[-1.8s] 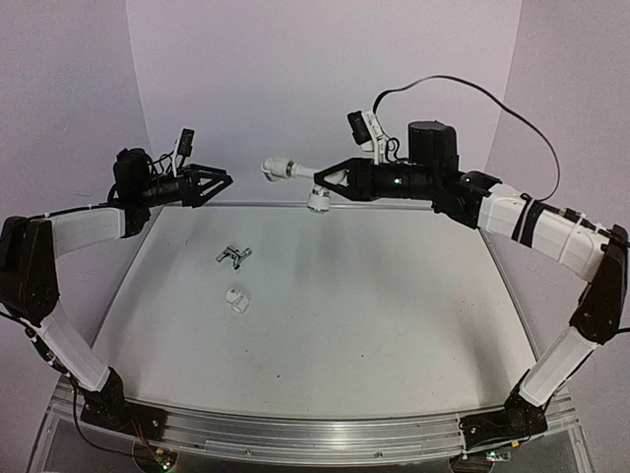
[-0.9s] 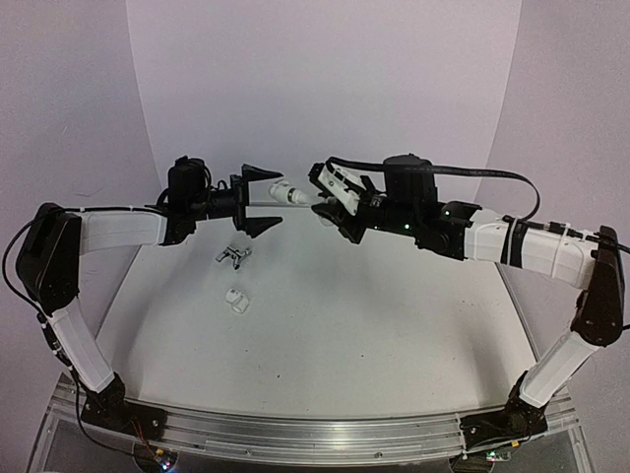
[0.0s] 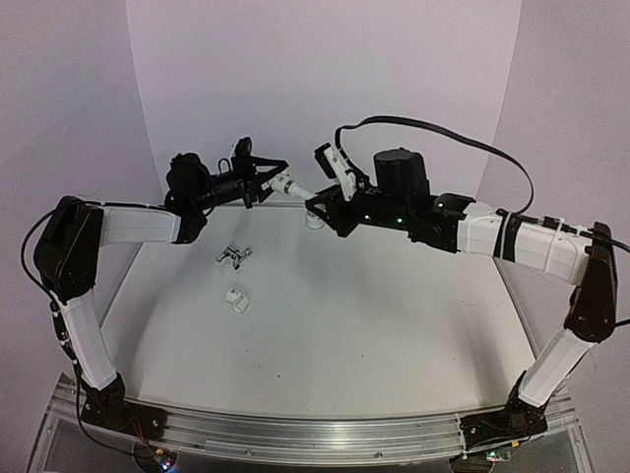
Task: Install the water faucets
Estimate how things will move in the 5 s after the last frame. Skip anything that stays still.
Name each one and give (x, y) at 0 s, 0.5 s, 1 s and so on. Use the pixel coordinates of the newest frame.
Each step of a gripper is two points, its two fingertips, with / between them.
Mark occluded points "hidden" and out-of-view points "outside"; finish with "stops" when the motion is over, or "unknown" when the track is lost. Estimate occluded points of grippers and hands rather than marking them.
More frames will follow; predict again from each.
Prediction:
white plastic faucet with elbow fitting: (303, 199) (300, 194) (306, 188) (307, 190) (302, 198) (301, 202) (300, 191) (299, 166) (315, 176) (319, 200) (308, 204)
left gripper: (288, 165)/(276, 187) (292, 160)/(286, 160) (255, 159)/(255, 171) (266, 169)/(262, 200) (285, 172)/(277, 210) (292, 172)/(281, 200) (292, 161)/(280, 176) (273, 144)/(269, 158) (255, 171)/(252, 196) (282, 164)/(274, 198) (294, 173)/(287, 203)
right gripper: (305, 203)/(314, 195) (304, 198)/(309, 194) (313, 193)/(320, 187) (315, 198)/(324, 189) (310, 209)/(320, 197) (305, 210)/(316, 199) (301, 195)/(310, 189) (302, 170)/(306, 166) (319, 182)/(324, 176) (322, 210)/(331, 199) (309, 211)/(321, 200)

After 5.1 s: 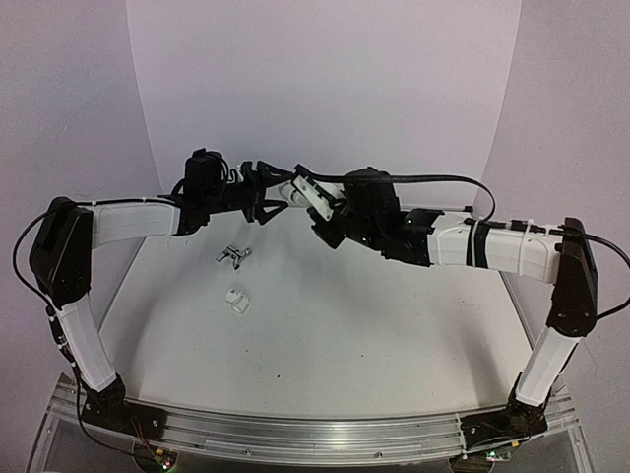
white plastic faucet with elbow fitting: (306, 203) (301, 204) (293, 186) (302, 197) (304, 210) (299, 218) (295, 224) (294, 223) (295, 209) (301, 210) (306, 211)
left gripper: (295, 175)/(288, 204) (297, 173)/(285, 193) (280, 155)/(273, 170) (256, 185)/(250, 215) (265, 190)/(254, 225) (278, 191)/(261, 225) (291, 191)/(270, 224) (280, 205)/(273, 226) (285, 182)/(274, 201) (285, 185)/(274, 209) (285, 188)/(274, 218)
right gripper: (307, 210)/(319, 199) (300, 211)/(310, 203) (295, 191)/(300, 187) (305, 204)/(314, 196) (305, 222)/(316, 209) (299, 236)/(311, 220) (295, 245)/(307, 228) (293, 244)/(305, 227) (295, 210)/(301, 204) (301, 214)/(309, 206) (308, 218)/(317, 208)

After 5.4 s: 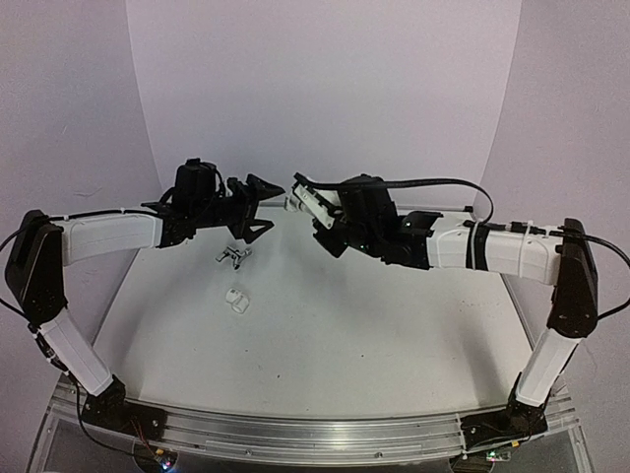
white plastic faucet with elbow fitting: (311, 212) (303, 218) (300, 218) (301, 212) (312, 210) (316, 214) (309, 226) (303, 223) (305, 214) (301, 213) (298, 215)
left gripper: (285, 191)/(275, 225) (299, 196)/(286, 229) (300, 198)/(283, 224) (303, 178)/(286, 207) (283, 188)/(270, 218) (276, 195)/(264, 226) (290, 196)/(277, 231) (295, 199)/(290, 231) (304, 187)/(290, 209) (289, 186)/(283, 211) (283, 190)/(281, 217)
right gripper: (313, 222)/(324, 210) (302, 238)/(313, 221) (297, 240)/(309, 222) (302, 218)/(309, 211) (314, 214)/(320, 209) (319, 221)/(326, 213) (312, 241)/(323, 225) (304, 237)/(316, 222) (305, 217)/(312, 210) (304, 215)/(309, 209) (302, 218)/(307, 211)

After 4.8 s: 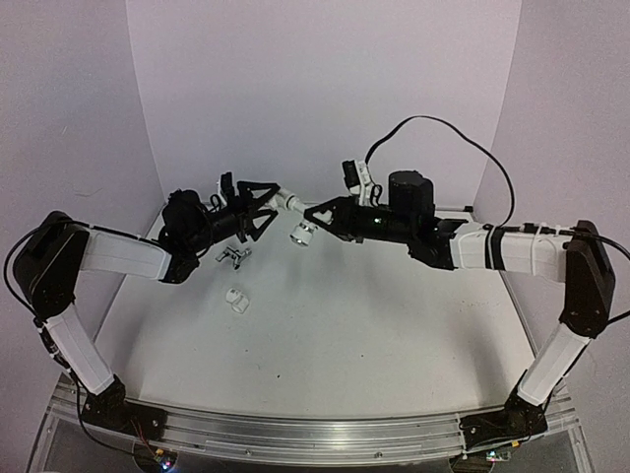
white plastic faucet with elbow fitting: (298, 213) (298, 217) (298, 222) (299, 225) (297, 217) (303, 201) (331, 213) (311, 227) (295, 236) (289, 231) (283, 224)
left gripper: (281, 186)/(279, 213) (286, 193)/(284, 222) (291, 201)/(289, 230) (297, 203)/(293, 231) (301, 188)/(290, 211) (280, 169)/(274, 198) (266, 183)/(259, 214) (286, 198)/(273, 231) (300, 215)/(285, 244) (292, 203)/(277, 230) (284, 188)/(268, 215)
right gripper: (303, 214)/(307, 209) (300, 224)/(308, 214) (297, 234)/(308, 220) (296, 237)/(308, 222) (299, 220)/(305, 213) (307, 202)/(311, 197) (330, 218)/(338, 211) (309, 242)/(319, 228) (292, 259)/(304, 240) (289, 246)/(299, 237) (286, 230)/(294, 233)

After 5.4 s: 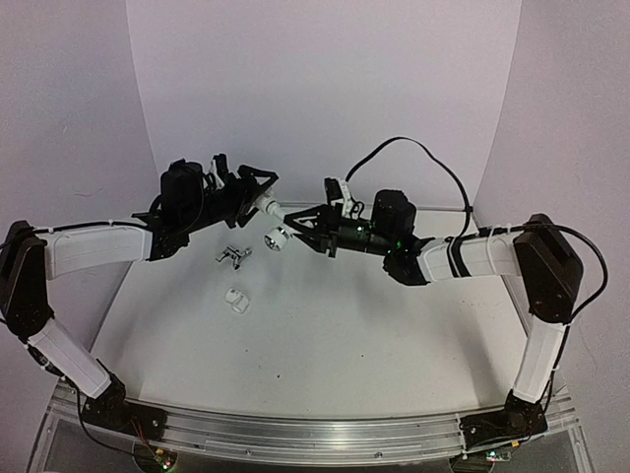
white plastic faucet with elbow fitting: (278, 220) (369, 269) (408, 291) (413, 294) (418, 294) (424, 295) stops
white pipe elbow fitting: (237, 301) (237, 301) (237, 301) (237, 301) (237, 301) (237, 301) (250, 299) (265, 298) (280, 296) (294, 301) (308, 307)
left gripper: (279, 176)/(261, 204) (245, 215)/(224, 235) (242, 261)/(216, 276) (246, 276)/(220, 287) (247, 281)/(220, 290) (247, 286)/(220, 293) (259, 286)/(234, 293) (273, 285)/(251, 293) (288, 284)/(267, 293) (301, 287)/(282, 298) (315, 291)/(296, 304)
right gripper: (283, 219)/(289, 231) (370, 269)/(377, 266) (408, 290)/(415, 283) (405, 285)/(419, 283) (401, 273)/(422, 279) (396, 262)/(425, 275) (373, 270)/(402, 282) (345, 281)/(374, 293) (317, 293)/(345, 303) (312, 298)/(336, 308) (311, 303)/(329, 311)

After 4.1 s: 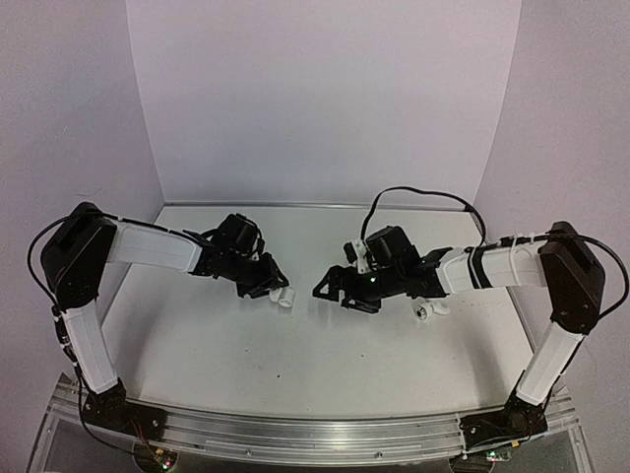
white pipe elbow fitting: (282, 296) (296, 302) (309, 308) (321, 312) (359, 325) (366, 331) stops
chrome metal faucet: hidden hidden hidden hidden hidden (234, 256) (234, 256) (235, 256) (238, 254) (246, 254) (289, 262)
left gripper: (289, 284)/(270, 293) (303, 288)/(284, 299) (316, 292)/(298, 305) (312, 288)/(293, 301) (265, 262)/(247, 271) (241, 249)/(222, 258) (224, 240)/(194, 256) (232, 253)/(212, 266) (234, 252)/(225, 259) (241, 249)/(238, 251) (281, 258)/(278, 262)
right gripper: (313, 295)/(342, 305) (312, 299)/(335, 308) (310, 303)/(329, 311) (318, 309)/(334, 314) (354, 325)/(371, 323) (360, 333)/(377, 327) (352, 329)/(380, 321) (353, 294)/(384, 288) (354, 300)/(387, 295) (343, 295)/(373, 292) (309, 290)/(333, 293)

